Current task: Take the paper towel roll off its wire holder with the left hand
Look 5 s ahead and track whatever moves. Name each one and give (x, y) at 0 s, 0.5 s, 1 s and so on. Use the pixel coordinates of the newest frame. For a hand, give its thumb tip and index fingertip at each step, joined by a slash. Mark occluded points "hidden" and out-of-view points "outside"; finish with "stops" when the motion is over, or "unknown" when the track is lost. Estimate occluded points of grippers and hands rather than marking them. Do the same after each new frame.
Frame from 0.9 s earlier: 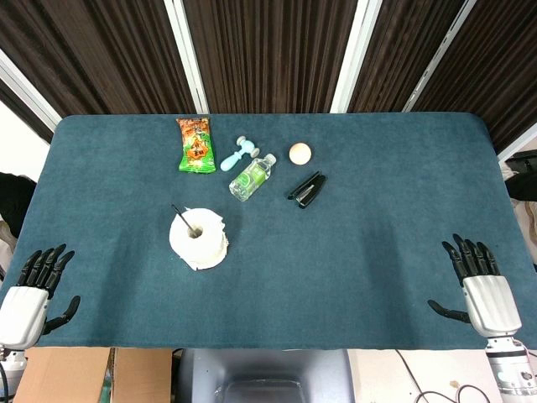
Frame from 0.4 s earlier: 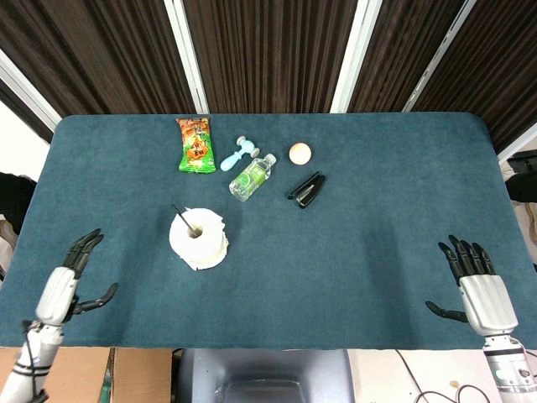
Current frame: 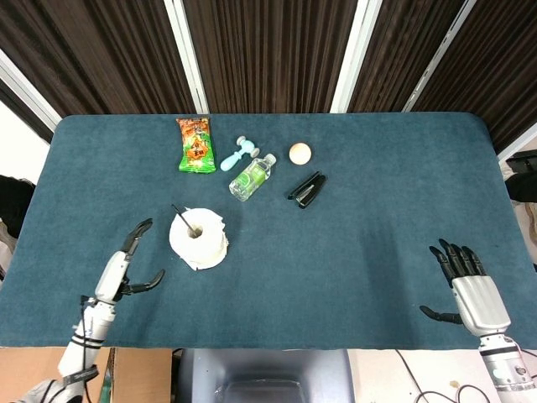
white paper towel roll: (199, 238) (199, 238) (202, 238) (204, 236) (205, 235) (202, 227) (189, 206) (157, 180) (118, 179) (151, 214) (162, 227)
left robot hand: (163, 271)/(152, 223) (185, 261)/(172, 217) (203, 260)/(190, 216) (204, 257)/(195, 215) (205, 254)/(198, 213) (201, 247)/(192, 206) (189, 232)/(175, 187) (157, 215)/(136, 162) (121, 210)/(96, 162) (153, 239)/(142, 197) (163, 249)/(153, 207)
right robot hand: (420, 307)/(430, 247) (423, 311)/(432, 249) (426, 310)/(437, 248) (428, 309)/(440, 248) (430, 309)/(443, 248) (430, 310)/(443, 248) (430, 310)/(442, 248) (429, 310)/(441, 249) (425, 313)/(435, 251) stops

